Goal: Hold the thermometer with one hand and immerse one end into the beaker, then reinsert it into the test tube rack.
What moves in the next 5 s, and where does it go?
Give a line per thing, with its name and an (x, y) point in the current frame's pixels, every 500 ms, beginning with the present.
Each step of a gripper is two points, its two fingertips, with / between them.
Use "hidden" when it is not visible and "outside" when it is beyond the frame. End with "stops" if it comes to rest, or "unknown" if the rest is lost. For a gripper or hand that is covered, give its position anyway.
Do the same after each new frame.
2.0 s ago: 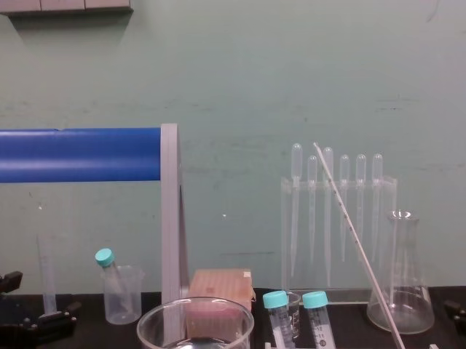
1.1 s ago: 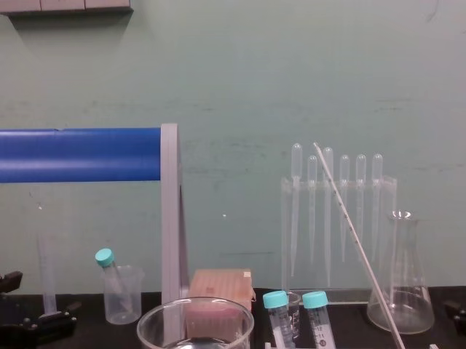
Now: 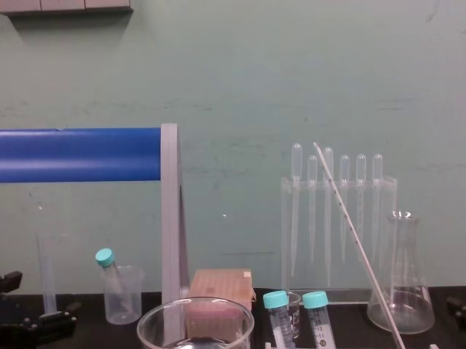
right black gripper: (449, 303)/(465, 276) (449, 200)/(465, 185) (387, 153)/(434, 143) (331, 166)/(389, 159) (305, 195)/(360, 190) (300, 206)/(353, 202) (298, 211)/(351, 208) (298, 211)/(347, 207) (304, 210)/(341, 208) (316, 209)/(332, 208) (324, 207)/(329, 206)

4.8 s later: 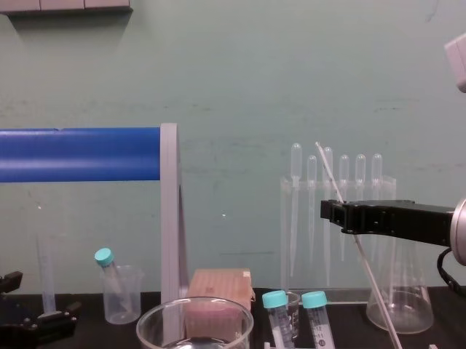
glass thermometer with red bulb: (374, 286) (374, 280) (367, 162) (281, 83) (195, 86) (174, 164) (179, 208) (182, 231) stops
right black gripper: (323, 209)/(328, 209) (324, 203)/(329, 202) (331, 82)/(336, 82) (254, 23)/(259, 23) (167, 0)/(171, 0) (139, 60)/(143, 61) (143, 116)/(147, 116) (145, 143)/(149, 142) stops

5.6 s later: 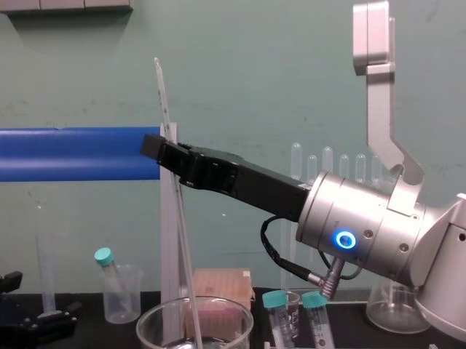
glass thermometer with red bulb: (183, 232) (183, 232) (183, 232) (183, 232) (183, 232) (183, 232) (183, 232) (183, 232) (183, 232) (183, 232) (179, 194)
right black gripper: (144, 144)/(149, 143) (144, 144)/(149, 143) (144, 144)/(149, 143) (144, 144)/(149, 143) (144, 144)/(149, 143) (144, 144)/(149, 143) (144, 144)/(149, 143) (144, 144)/(149, 143) (144, 144)/(149, 143) (144, 144)/(149, 143) (143, 109)/(147, 109)

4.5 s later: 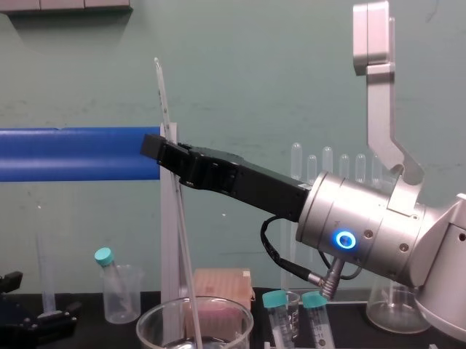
glass thermometer with red bulb: (183, 232) (179, 194) (241, 161) (348, 130) (429, 115) (414, 163) (404, 207) (400, 247) (402, 270) (402, 270) (384, 279)
right black gripper: (144, 144)/(149, 143) (143, 109)/(147, 109) (207, 71)/(212, 71) (316, 32)/(321, 32) (400, 12)/(405, 12) (384, 71)/(389, 71) (372, 120)/(377, 120) (366, 161)/(371, 161) (363, 182)/(368, 182) (363, 182)/(368, 182) (355, 181)/(372, 181)

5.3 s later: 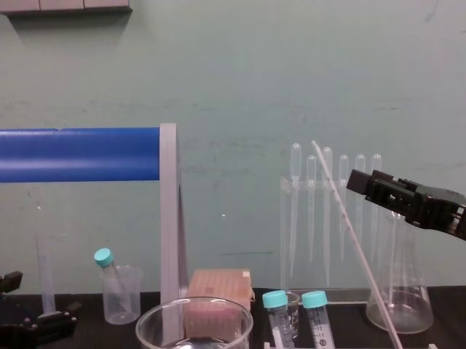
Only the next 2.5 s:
right black gripper: (350, 180)/(374, 180) (344, 180)/(382, 180) (371, 180)/(417, 178) outside outside outside

